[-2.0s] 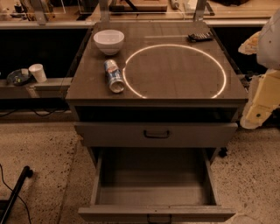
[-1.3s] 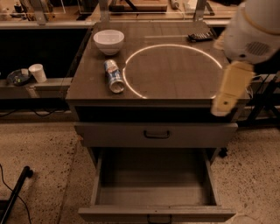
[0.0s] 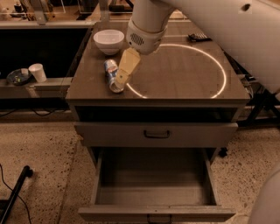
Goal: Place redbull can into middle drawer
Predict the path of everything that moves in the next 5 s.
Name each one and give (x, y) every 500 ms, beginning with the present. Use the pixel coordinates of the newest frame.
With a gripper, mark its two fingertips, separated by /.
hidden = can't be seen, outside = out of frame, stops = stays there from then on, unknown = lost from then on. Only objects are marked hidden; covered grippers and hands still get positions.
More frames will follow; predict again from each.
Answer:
blue and silver Red Bull can: (114, 76) (114, 76) (114, 76) (113, 77) (107, 77) (103, 77) (105, 77) (114, 82) (125, 95) (135, 128) (137, 141)
robot gripper with tan fingers: (118, 87)/(152, 51) (104, 89)/(144, 55) (95, 94)/(136, 60) (101, 93)/(128, 71) (104, 92)/(120, 76) (106, 91)/(117, 76) (115, 91)/(121, 75) (128, 96)/(129, 77) (144, 110)/(140, 88) (158, 138)/(147, 117) (160, 151)/(148, 129)

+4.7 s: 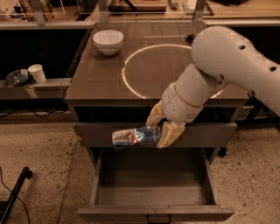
blue and silver Red Bull can: (136, 137) (137, 144) (138, 161) (137, 177) (136, 176) (138, 173) (139, 173) (139, 175) (138, 184) (138, 186) (140, 183)
robot gripper with tan fingers: (160, 147)/(148, 125) (160, 153)/(148, 131) (159, 172)/(148, 149) (158, 189)/(147, 166) (157, 189)/(147, 166) (157, 184)/(148, 164) (156, 183)/(148, 164) (154, 185)/(147, 168) (152, 193)/(146, 177) (151, 195)/(146, 179) (152, 193)/(148, 177)

